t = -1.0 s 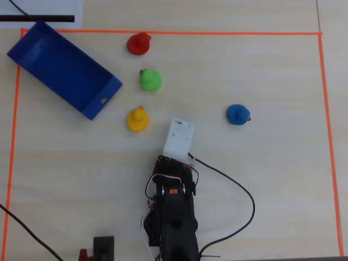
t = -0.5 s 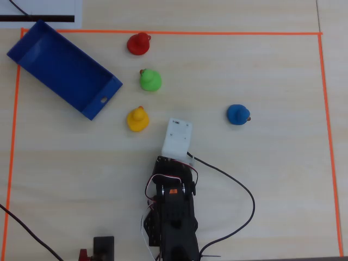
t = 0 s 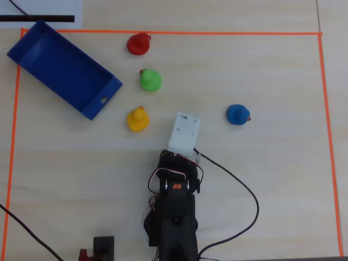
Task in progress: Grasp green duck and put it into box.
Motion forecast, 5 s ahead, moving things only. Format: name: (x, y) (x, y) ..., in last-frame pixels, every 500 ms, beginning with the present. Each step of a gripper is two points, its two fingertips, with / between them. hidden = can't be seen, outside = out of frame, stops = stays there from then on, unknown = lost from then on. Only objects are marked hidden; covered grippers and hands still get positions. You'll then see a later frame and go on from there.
green rubber duck: (151, 80) (151, 80) (151, 80) hidden (153, 76) (147, 72) (141, 68) (135, 64) hidden hidden hidden
gripper: (176, 155)/(170, 153) (175, 115)/(159, 109) (158, 86)/(143, 79) (150, 81)/(134, 73) (149, 80)/(134, 72) (152, 80)/(138, 72) (153, 81)/(149, 78) (111, 64)/(107, 61) (73, 69)/(68, 66) (76, 72)/(71, 70) (79, 74)/(69, 70)

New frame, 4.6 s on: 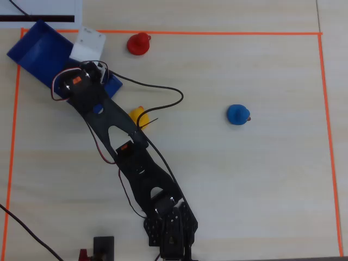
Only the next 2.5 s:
gripper: (81, 79)/(73, 76) (81, 65)/(78, 63) (160, 82)/(160, 82) (171, 126)/(171, 126) (169, 150)/(169, 150) (169, 161)/(168, 160)

